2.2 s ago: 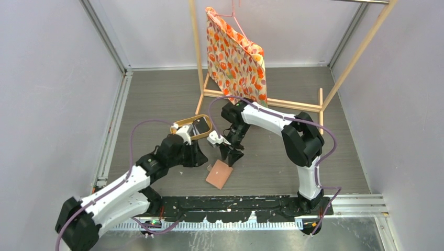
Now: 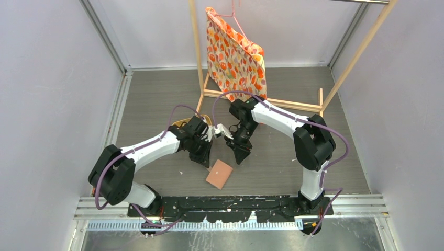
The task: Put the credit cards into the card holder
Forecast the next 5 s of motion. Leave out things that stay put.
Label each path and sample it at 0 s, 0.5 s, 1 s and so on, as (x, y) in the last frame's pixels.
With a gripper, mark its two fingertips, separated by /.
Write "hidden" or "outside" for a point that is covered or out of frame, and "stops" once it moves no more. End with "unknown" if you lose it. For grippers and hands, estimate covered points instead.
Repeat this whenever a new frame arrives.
robot's left gripper: (209, 166)/(209, 166) (210, 166)/(210, 166) (212, 168)/(212, 168) (213, 167)/(213, 167) (215, 170)/(215, 170) (216, 170)/(216, 171) (216, 171)/(216, 171) (217, 172)/(217, 172) (218, 173)/(219, 173) (222, 172)/(222, 172) (222, 173)/(222, 173)
robot's right gripper: (238, 163)/(237, 161) (231, 160)/(231, 159) (222, 157)/(225, 155) (221, 166)/(223, 164) stops

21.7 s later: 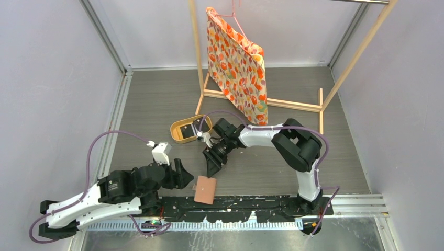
brown leather card holder: (205, 190) (207, 186) (210, 179) (215, 167) (220, 157) stops
robot's left gripper: (181, 175)/(194, 176) (181, 174)/(193, 175) (187, 167)/(200, 170) (203, 140)/(214, 143) (211, 135)/(218, 139) (211, 143)/(217, 146) (213, 144)/(215, 145) (214, 144)/(214, 145) (217, 148)/(217, 148) (218, 151)/(218, 151) (219, 155)/(220, 155)
robot's right gripper: (208, 176)/(211, 172) (208, 181)/(210, 179) (220, 166)/(220, 166) (229, 151)/(230, 150) stops

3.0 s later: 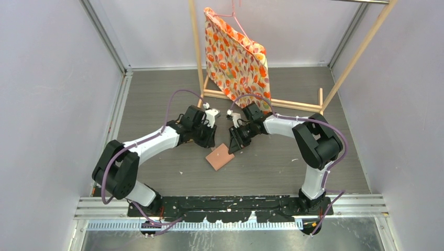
robot's left gripper: (212, 144)/(215, 145) (214, 144)/(214, 145) (216, 148)/(217, 148) (218, 151)/(218, 151) (219, 155)/(219, 155) (221, 157)/(221, 157) (214, 149)/(217, 150) (200, 158)/(212, 158) (203, 163)/(211, 161) (208, 164)/(212, 162) (210, 164)/(212, 163)
robot's right gripper: (229, 153)/(231, 152) (229, 153)/(231, 152) (229, 153)/(231, 152) (229, 152)/(231, 151) (229, 152)/(231, 151) (229, 152)/(231, 151) (228, 152)/(232, 149) (234, 152)/(231, 137) (221, 157)/(214, 148) (215, 154)/(211, 148) (213, 153)/(211, 150)

